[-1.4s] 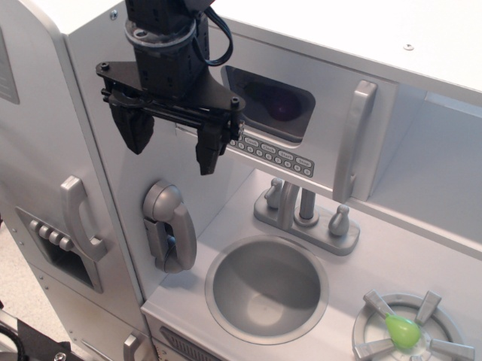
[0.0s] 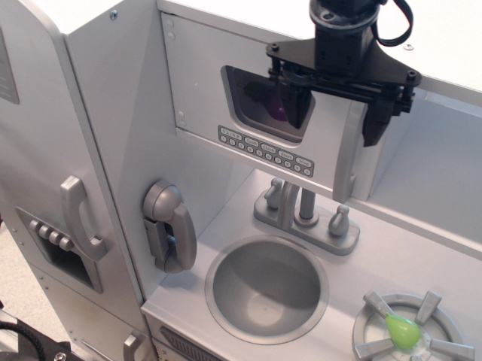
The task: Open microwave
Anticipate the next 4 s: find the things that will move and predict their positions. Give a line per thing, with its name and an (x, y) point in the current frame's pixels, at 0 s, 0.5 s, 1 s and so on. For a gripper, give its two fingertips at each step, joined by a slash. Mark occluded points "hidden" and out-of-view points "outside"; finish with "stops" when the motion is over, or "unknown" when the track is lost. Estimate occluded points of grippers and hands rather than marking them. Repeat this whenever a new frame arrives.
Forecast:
grey toy microwave door: (274, 108) (274, 108) (273, 110) (263, 122) (261, 125) (258, 127) (256, 129) (232, 141) (141, 157)
black robot gripper: (298, 129)/(368, 146) (316, 139)/(364, 152) (331, 155)/(355, 161) (299, 179)/(322, 186) (260, 192)/(321, 209) (301, 177)/(369, 196) (342, 163)/(418, 182) (300, 155)/(372, 177) (169, 178)/(233, 199)

